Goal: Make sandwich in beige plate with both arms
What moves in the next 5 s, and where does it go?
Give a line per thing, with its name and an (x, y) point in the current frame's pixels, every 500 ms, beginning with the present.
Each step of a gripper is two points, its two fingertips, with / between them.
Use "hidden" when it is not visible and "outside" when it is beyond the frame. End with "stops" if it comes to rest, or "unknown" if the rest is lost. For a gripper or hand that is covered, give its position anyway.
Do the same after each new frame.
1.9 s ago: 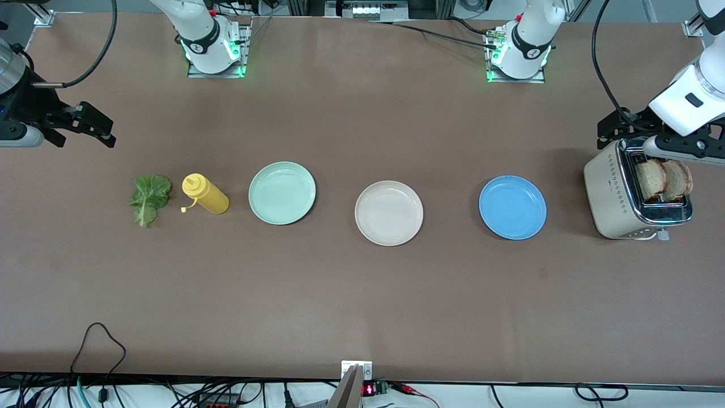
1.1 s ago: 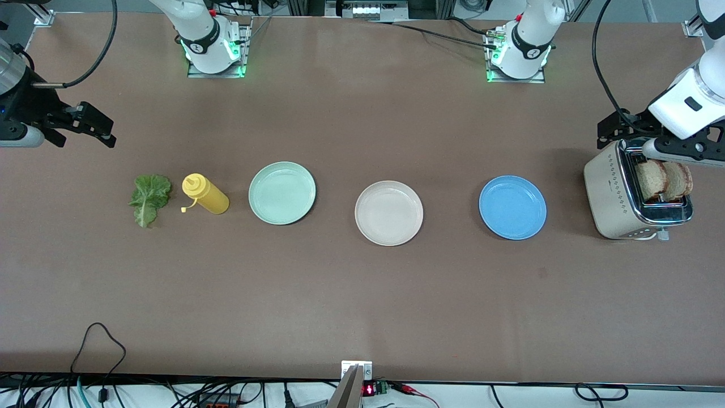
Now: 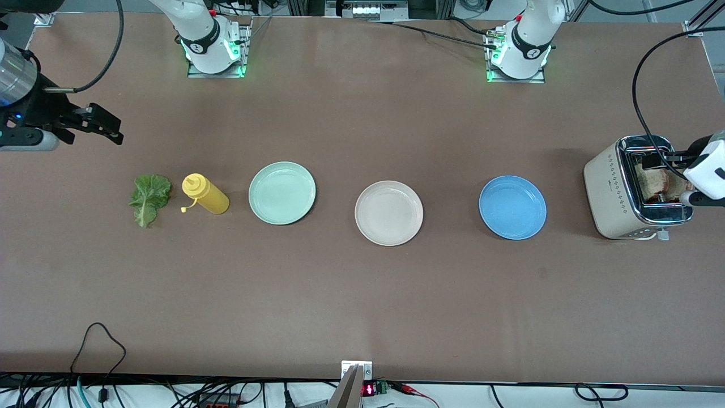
bread slice: (648, 181) (648, 181) (648, 181) (648, 181) (651, 178) (629, 172) (603, 166) (517, 173) (449, 194) (411, 205) (390, 206)
robot's left gripper: (648, 164)/(694, 163) (660, 169)/(703, 170) (646, 175)/(680, 176) (653, 176)/(664, 177) (665, 173)/(669, 173) (700, 148)/(703, 148) (618, 158)/(622, 159) (518, 165)/(520, 167) (462, 193)/(463, 194) (418, 207)/(419, 208) (403, 202)/(403, 203)
robot's right gripper: (73, 141)/(118, 141) (83, 143)/(127, 139) (84, 143)/(127, 138) (84, 143)/(127, 138) (84, 143)/(127, 138) (84, 143)/(127, 138) (84, 143)/(127, 138) (88, 151)/(129, 138) (97, 169)/(122, 142) (123, 185)/(138, 152) (147, 198)/(158, 166)

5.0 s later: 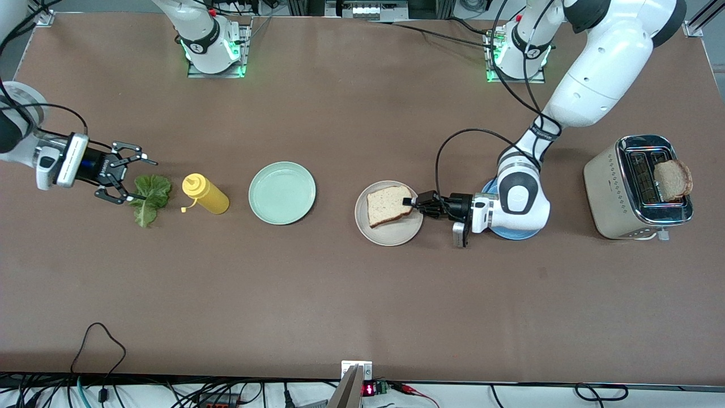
yellow mustard bottle: (206, 194) (206, 194) (206, 194) (206, 194) (206, 194) (205, 199) (203, 209) (212, 216) (248, 221) (277, 210) (302, 199)
robot's left gripper: (403, 202)/(404, 203) (403, 201)/(406, 207) (422, 192)/(434, 208) (442, 185)/(464, 203) (496, 171)/(527, 189) (550, 163)/(590, 178) (603, 129)/(652, 136) (584, 130)/(630, 135) (591, 130)/(637, 136) stops
robot's right gripper: (146, 197)/(157, 166) (166, 204)/(176, 174) (182, 210)/(190, 181) (196, 207)/(203, 178) (208, 208)/(214, 179) (215, 207)/(218, 187) (217, 216)/(220, 202) (221, 230)/(225, 215) (256, 237)/(260, 224) (285, 226)/(289, 213) (304, 217)/(307, 205)

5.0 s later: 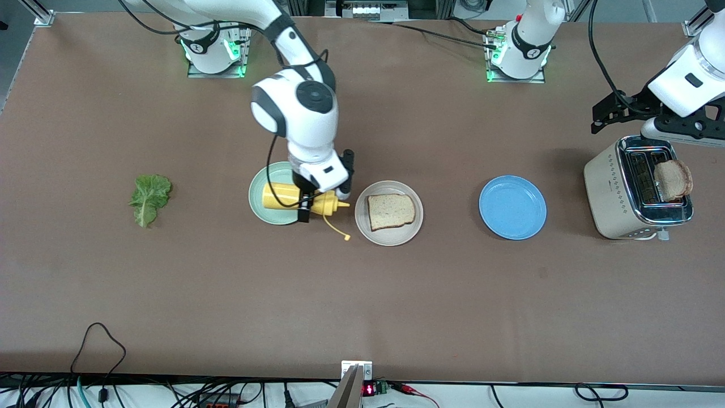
yellow mustard bottle: (301, 199) (326, 199) (319, 203) (313, 207) (302, 210) (268, 211) (238, 207) (212, 201) (203, 197) stops
robot's right gripper: (304, 217)/(306, 205) (326, 217)/(326, 206) (333, 219)/(332, 209) (327, 224)/(328, 214) (304, 227)/(307, 214) (271, 225)/(275, 211) (248, 224)/(251, 210) (224, 213)/(227, 199) (219, 207)/(221, 193) (221, 201)/(223, 188) (221, 201)/(223, 188)

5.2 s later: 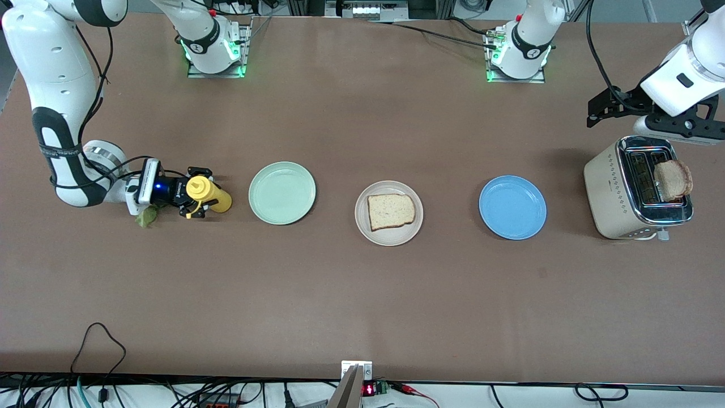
robot's right gripper: (221, 201)/(223, 188) (214, 207)/(219, 183) (197, 207)/(203, 177) (170, 203)/(172, 171) (137, 201)/(141, 169) (98, 197)/(119, 171) (94, 196)/(125, 186) (112, 208)/(142, 201) (119, 217)/(149, 210) (134, 219)/(145, 216) (139, 220)/(140, 219)

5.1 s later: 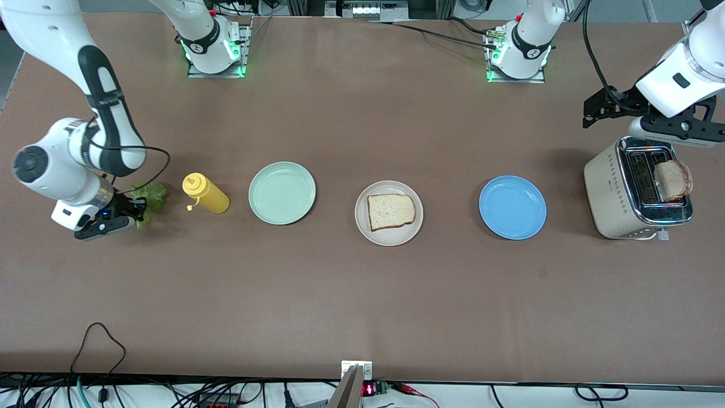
green lettuce leaf: (148, 202) (155, 199) (162, 196) (206, 195) (284, 200) (343, 213) (368, 217) (377, 217) stops
robot's left gripper: (585, 124)/(631, 131) (585, 124)/(632, 131) (585, 124)/(631, 131) (584, 125)/(631, 131) (584, 125)/(631, 131) (584, 125)/(631, 131) (584, 125)/(631, 131) (584, 125)/(631, 131) (584, 125)/(631, 131) (584, 125)/(631, 131) (606, 141)/(650, 140)
robot's right gripper: (136, 219)/(137, 218) (112, 211)/(113, 211) (129, 203)/(129, 202) (220, 191)/(221, 189) (320, 201)/(321, 200) (368, 213)/(368, 212) (386, 220)/(386, 219) (394, 217)/(394, 216) (396, 226)/(405, 210) (377, 227)/(398, 199) (318, 220)/(349, 196)

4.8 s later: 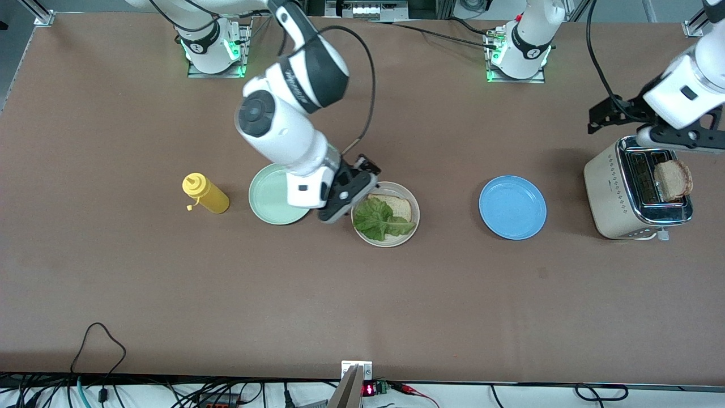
bread slice: (671, 181) (671, 181) (671, 181) (671, 181) (671, 181) (670, 181) (669, 181) (676, 172) (644, 169) (578, 173) (470, 190)
robot's left gripper: (590, 130)/(636, 134) (609, 155)/(650, 150) (655, 169)/(700, 164) (679, 177)/(723, 177) (674, 181)/(710, 183) (679, 180)/(694, 180) (682, 179)/(685, 179) (694, 170)/(697, 170) (693, 160)/(697, 161) (597, 170)/(599, 172) (474, 179)/(476, 180)
robot's right gripper: (348, 213)/(376, 188) (283, 230)/(317, 210) (194, 247)/(232, 234) (106, 237)/(147, 227) (75, 229)/(118, 220) (79, 233)/(120, 228) (66, 212)/(109, 210) (52, 167)/(96, 168) (60, 149)/(104, 150) stops

